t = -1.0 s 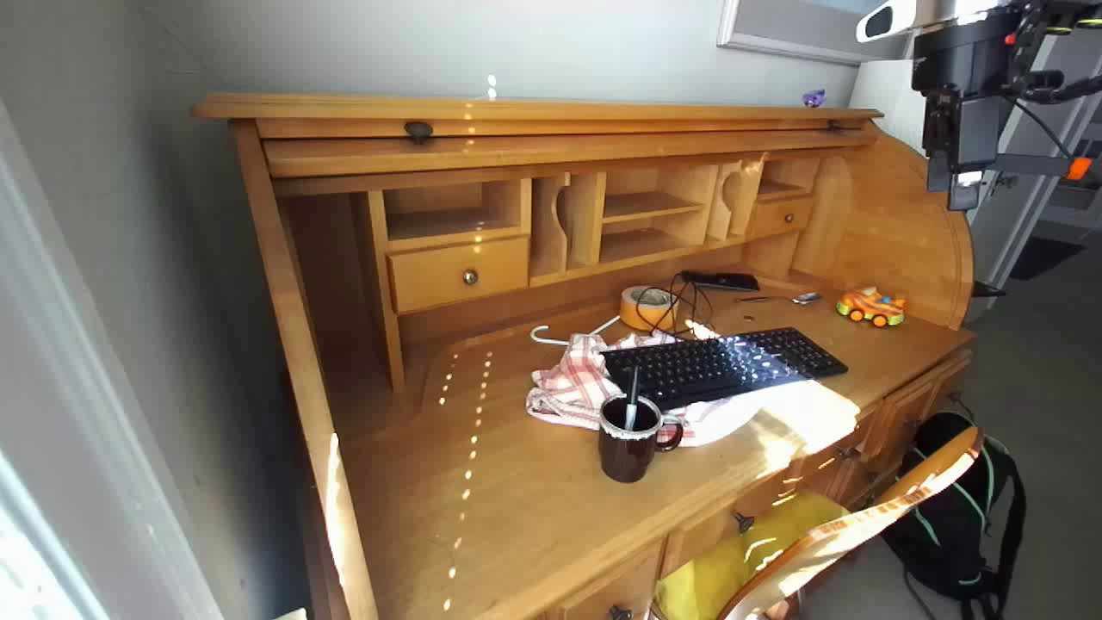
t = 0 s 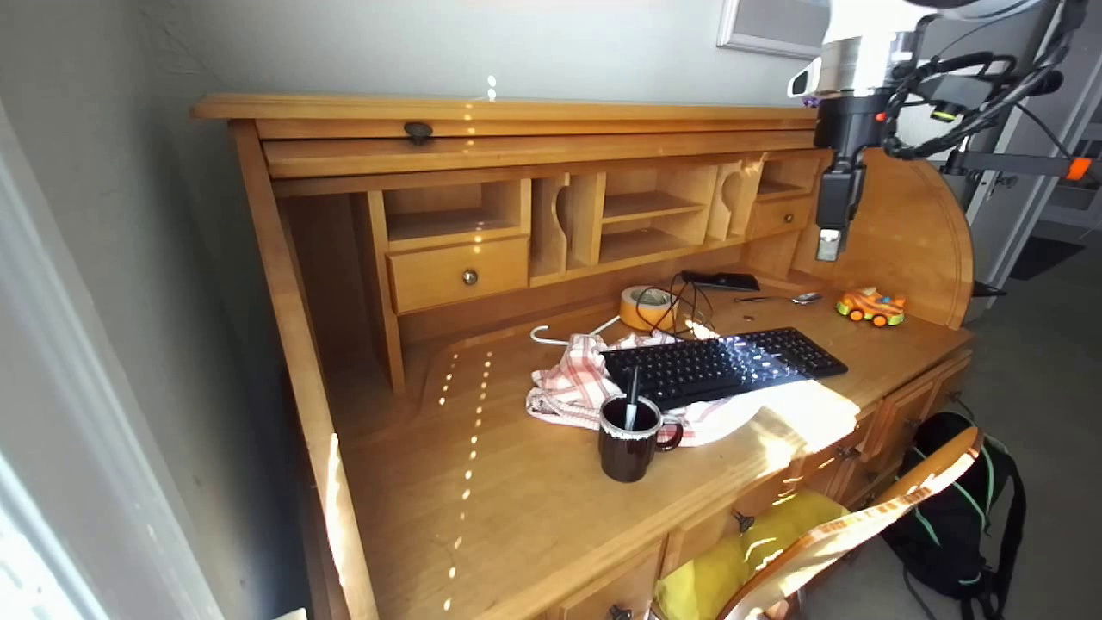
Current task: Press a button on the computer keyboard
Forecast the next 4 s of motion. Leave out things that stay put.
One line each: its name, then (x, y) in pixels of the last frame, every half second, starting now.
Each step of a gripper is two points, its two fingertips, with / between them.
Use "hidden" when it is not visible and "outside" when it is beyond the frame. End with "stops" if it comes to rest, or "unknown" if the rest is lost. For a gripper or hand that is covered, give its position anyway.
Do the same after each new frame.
robot gripper: (826, 260)/(839, 250) (742, 297)/(748, 293) (708, 315)/(711, 312) (698, 325)/(703, 322) (678, 341)/(684, 339) (670, 348)/(675, 347) (666, 353)/(671, 352) (670, 321)/(675, 319) (736, 298)/(750, 293)

